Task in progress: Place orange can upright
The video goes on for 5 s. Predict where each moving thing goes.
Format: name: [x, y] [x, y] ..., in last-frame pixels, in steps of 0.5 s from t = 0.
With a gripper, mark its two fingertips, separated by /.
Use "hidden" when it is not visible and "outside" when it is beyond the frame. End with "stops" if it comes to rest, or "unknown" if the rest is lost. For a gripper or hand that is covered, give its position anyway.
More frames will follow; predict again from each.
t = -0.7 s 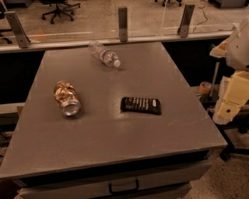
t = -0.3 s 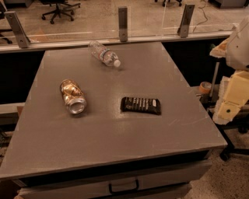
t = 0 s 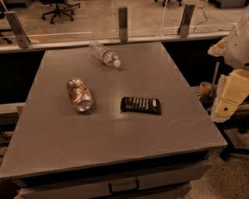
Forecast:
orange can: [79, 94] [76, 96] [82, 94] [76, 95] [75, 96] [76, 96] [77, 95] [78, 95] [79, 93] [81, 85] [84, 68]
robot gripper: [216, 120]/[209, 52] [159, 112]/[162, 52] [102, 100]/[112, 48] [93, 98]/[106, 49] [77, 95]/[98, 53] [58, 91]/[89, 59] [52, 92]/[89, 69] [53, 96]/[95, 80] [60, 93]/[92, 82] [67, 82]/[88, 74] [70, 63]/[88, 56]

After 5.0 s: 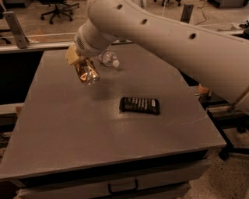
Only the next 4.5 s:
orange can: [84, 68] [95, 59] [99, 57] [97, 60] [91, 65] [91, 67] [91, 70] [93, 72] stops
robot gripper: [70, 63]/[88, 56] [84, 51]/[92, 44] [89, 48]/[93, 42] [87, 51]/[91, 45] [81, 57]/[86, 50] [81, 61]/[87, 52] [81, 66]/[88, 53] [84, 70]/[92, 56] [85, 75]/[97, 56] [86, 80]/[106, 52]

